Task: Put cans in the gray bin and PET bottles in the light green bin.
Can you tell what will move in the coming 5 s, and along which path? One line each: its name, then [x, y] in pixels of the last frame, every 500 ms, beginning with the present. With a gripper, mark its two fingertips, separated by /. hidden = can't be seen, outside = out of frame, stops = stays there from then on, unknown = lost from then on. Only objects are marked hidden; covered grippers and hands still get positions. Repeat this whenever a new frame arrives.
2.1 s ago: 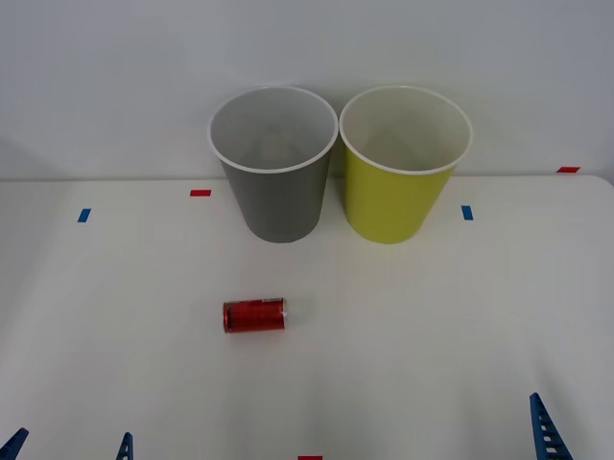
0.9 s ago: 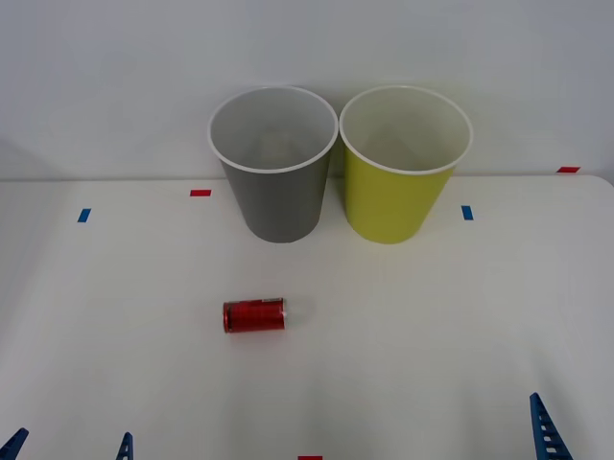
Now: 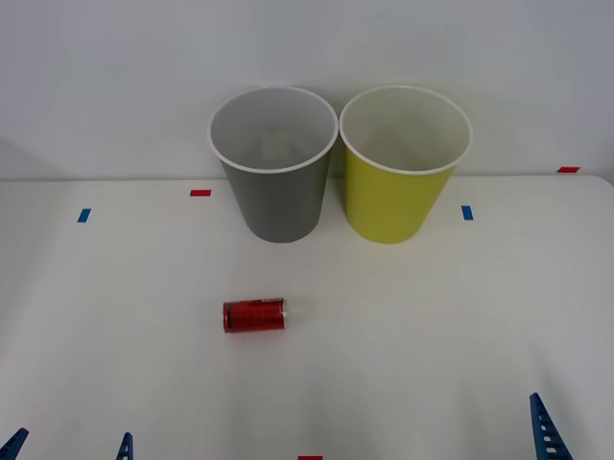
robot's left gripper: [123, 439]/[26, 434] [123, 439]/[26, 434] [126, 441]/[31, 436] [134, 428]/[46, 415] [175, 423]/[108, 383] [200, 408]/[145, 360] [212, 384]/[167, 330] [222, 362]/[186, 304] [224, 347]/[192, 289] [224, 346]/[203, 284] [234, 350]/[225, 284]

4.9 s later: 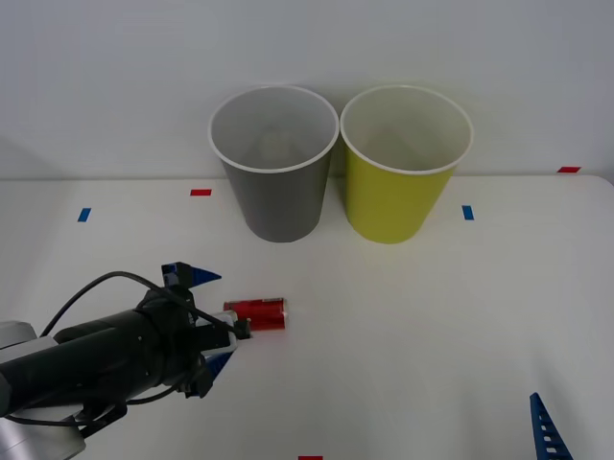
robot's left gripper: [230, 346]/[218, 281] [243, 348]/[237, 282] [248, 345]/[243, 278] [266, 357]/[262, 289] [263, 347]/[263, 281] [276, 347]/[276, 282] [273, 340]/[279, 279] [268, 343]/[275, 284] [275, 339]/[281, 292] [272, 324]/[274, 303] [270, 321]/[270, 320]

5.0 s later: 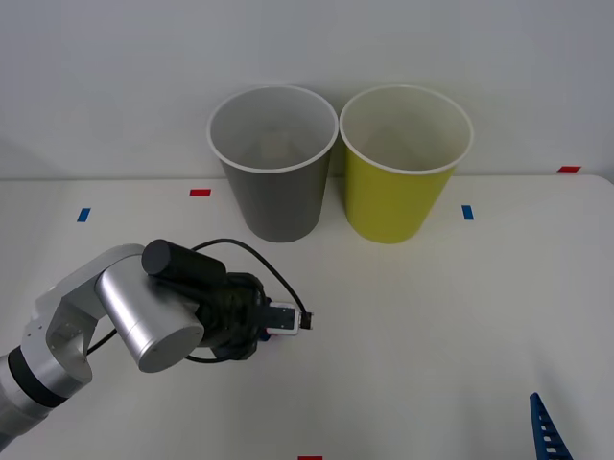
red soda can: [250, 317] [261, 308] [248, 291] [221, 236] [179, 169] [182, 103] [216, 49] [272, 22] [276, 27] [278, 30] hidden
robot's left gripper: [270, 321]/[270, 320] [278, 312]/[278, 310] [260, 286]/[260, 285] [238, 228]/[237, 227] [197, 167]/[196, 166] [177, 60]/[176, 59] [230, 28]/[229, 27] outside [293, 5]/[292, 4] [283, 10]/[282, 10] [318, 23]/[265, 8]

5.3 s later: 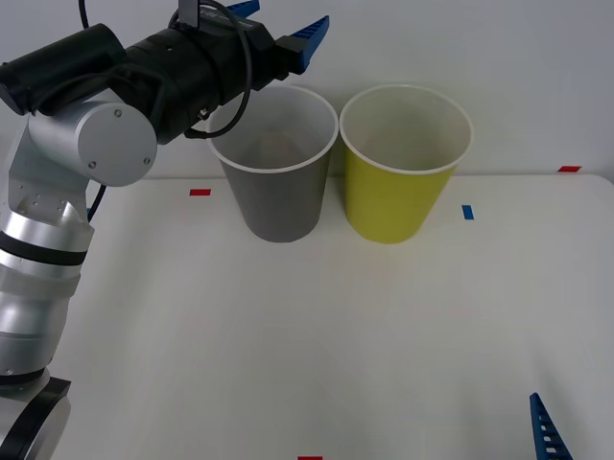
robot's left gripper: [322, 24]/[260, 8] [280, 70]/[217, 47] [219, 133]/[152, 107] [154, 182]/[82, 164] [148, 238]/[76, 225] [116, 269]/[30, 255] [99, 346]/[7, 334] [109, 412]/[13, 402] [113, 419]/[16, 408] stops

